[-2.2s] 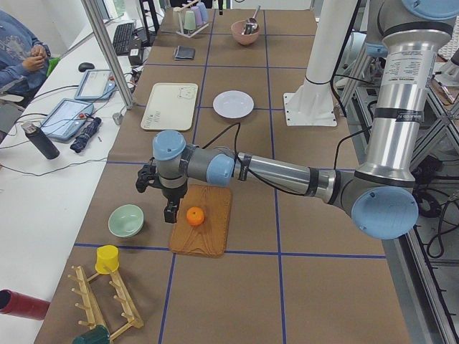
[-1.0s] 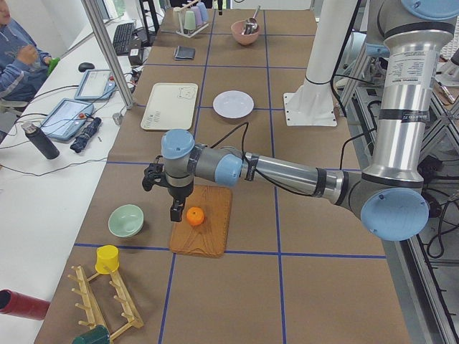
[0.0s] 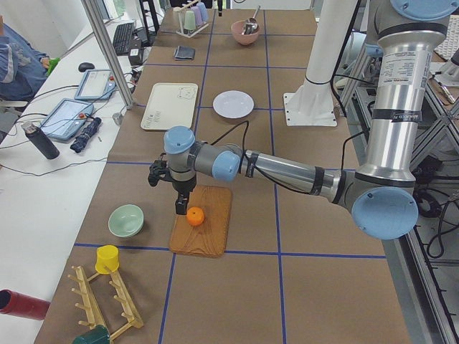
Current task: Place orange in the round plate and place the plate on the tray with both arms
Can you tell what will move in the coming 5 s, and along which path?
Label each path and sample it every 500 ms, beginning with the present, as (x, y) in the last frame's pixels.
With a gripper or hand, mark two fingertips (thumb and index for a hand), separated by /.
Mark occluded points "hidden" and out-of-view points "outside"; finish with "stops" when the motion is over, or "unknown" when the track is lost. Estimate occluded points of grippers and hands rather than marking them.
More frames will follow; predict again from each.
orange: (195, 216) (195, 216) (195, 216) (195, 216) (195, 216) (195, 216) (195, 216) (193, 197) (191, 176) (201, 152) (214, 126)
robot's left gripper: (184, 214)/(190, 193) (185, 218)/(190, 197) (186, 219)/(191, 199) (188, 221)/(193, 202) (190, 223)/(194, 204) (190, 224)/(195, 205) (191, 226)/(195, 207) (192, 219)/(194, 205) (189, 180)/(189, 166) (199, 136)/(197, 125) (212, 107)/(210, 98)

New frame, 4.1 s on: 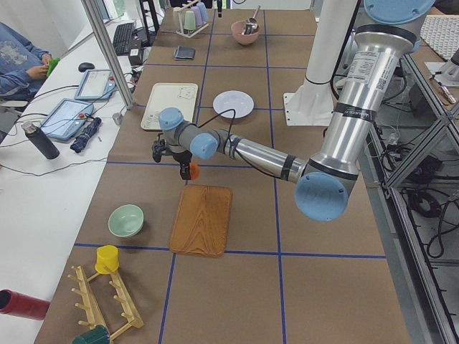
orange: (191, 171) (204, 145) (218, 119) (229, 100) (231, 101) stops
human hand on the right: (44, 59)/(49, 62) (45, 59)/(51, 61) (45, 58)/(52, 61) (41, 54)/(47, 55) (23, 36)/(26, 34) (6, 18)/(5, 13) (2, 15)/(0, 9) stops
robot's left gripper: (189, 168)/(188, 155) (204, 128)/(201, 117) (216, 104)/(213, 95) (230, 105)/(228, 97) (233, 106)/(230, 98) (233, 107)/(231, 99) (234, 107)/(231, 99) (233, 106)/(230, 95) (220, 108)/(218, 95) (202, 126)/(203, 113) (191, 137)/(193, 123)
robot's right gripper: (221, 18)/(220, 13) (220, 20)/(220, 14) (220, 23)/(219, 18) (220, 24)/(220, 19) (220, 25)/(220, 19) (220, 25)/(220, 19) (220, 25)/(220, 19) (220, 25)/(219, 19) (216, 37)/(216, 31) (217, 61)/(220, 57) (223, 72)/(229, 72)

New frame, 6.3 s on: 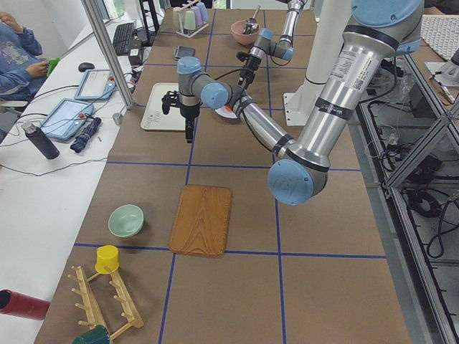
round white plate: (233, 104) (233, 104) (233, 104) (232, 105) (231, 106) (229, 105) (228, 104) (218, 101) (205, 96) (192, 91) (184, 93)
human hand on the left: (42, 62)/(47, 64) (43, 56)/(49, 58) (43, 52)/(50, 55) (42, 53)/(49, 55) (41, 53)/(48, 56) stops
human hand on the right: (6, 20)/(1, 14) (28, 41)/(29, 40) (42, 55)/(48, 57) (43, 55)/(49, 58) stops
robot's right gripper: (240, 87)/(245, 91) (239, 88)/(244, 92) (238, 89)/(243, 93) (238, 92)/(242, 94) (239, 93)/(240, 94) (239, 92)/(239, 92) (237, 86)/(237, 86) (233, 81)/(233, 82) (218, 77)/(218, 78) (200, 76)/(200, 77) (192, 83)/(192, 83)

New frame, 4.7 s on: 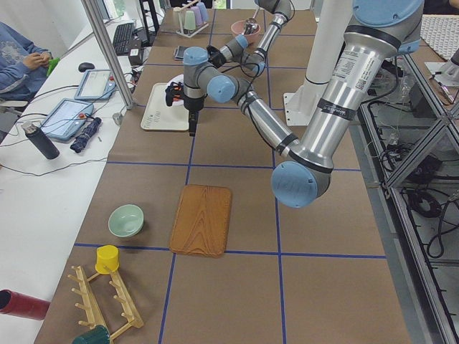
round white plate: (187, 89) (182, 96) (176, 102) stops
human hand on the left: (39, 54)/(45, 57) (39, 54)/(45, 57) (39, 54)/(45, 57) (39, 53)/(45, 57) (39, 53)/(45, 57) (26, 46)/(32, 47) (11, 38)/(16, 37) (10, 38)/(15, 36) (30, 50)/(36, 51) (40, 56)/(46, 59) (38, 55)/(44, 59)
human hand on the right: (43, 57)/(47, 61) (43, 57)/(47, 61) (43, 57)/(47, 61) (43, 57)/(47, 61) (43, 57)/(47, 61) (43, 58)/(48, 62) (44, 59)/(49, 63) (43, 59)/(49, 62) (42, 56)/(47, 59) (35, 48)/(39, 50) (23, 33)/(22, 32)
robot's left gripper: (192, 136)/(194, 122) (192, 136)/(194, 122) (192, 136)/(194, 121) (192, 135)/(193, 120) (192, 134)/(193, 120) (191, 135)/(193, 120) (190, 135)/(192, 121) (182, 141)/(188, 127) (173, 157)/(182, 143) (165, 175)/(176, 159) (159, 194)/(172, 176)
robot's right gripper: (196, 78)/(197, 78) (191, 85)/(191, 85) (189, 88)/(190, 88) (189, 89)/(190, 89) (189, 83)/(196, 91) (198, 78)/(205, 86) (212, 77)/(216, 79) (212, 70)/(214, 66) (212, 52)/(211, 46) (217, 34)/(214, 28) (221, 21)/(217, 16)

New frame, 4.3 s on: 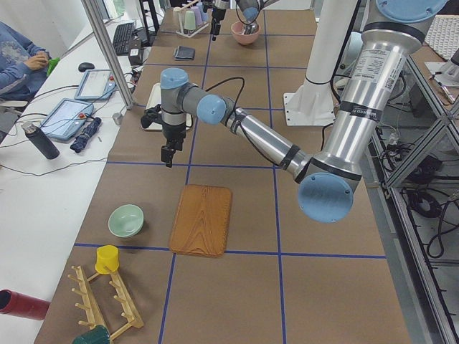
human hand on the left: (41, 56)/(47, 59) (39, 55)/(45, 59) (37, 55)/(43, 59) (37, 55)/(42, 59) (37, 56)/(42, 60) (37, 39)/(39, 34) (39, 29)/(38, 19) (46, 53)/(49, 52) (42, 62)/(48, 66) (31, 60)/(37, 64) (24, 59)/(30, 62)
human hand on the right: (41, 55)/(47, 58) (28, 40)/(30, 40) (16, 26)/(12, 22) (8, 20)/(3, 15) (3, 23)/(0, 18) (25, 41)/(28, 40) (45, 57)/(52, 60) (46, 59)/(52, 62) (47, 61)/(53, 64) (49, 64)/(54, 67) (49, 65)/(55, 69)
robot's left gripper: (170, 166)/(179, 151) (160, 185)/(173, 168) (159, 202)/(172, 184) (162, 207)/(174, 187) (166, 209)/(178, 189) (185, 215)/(194, 194) stops
robot's right gripper: (214, 43)/(212, 37) (219, 26)/(216, 20) (222, 19)/(218, 14) (223, 23)/(219, 16) (223, 24)/(220, 17) (221, 19)/(218, 12) stops

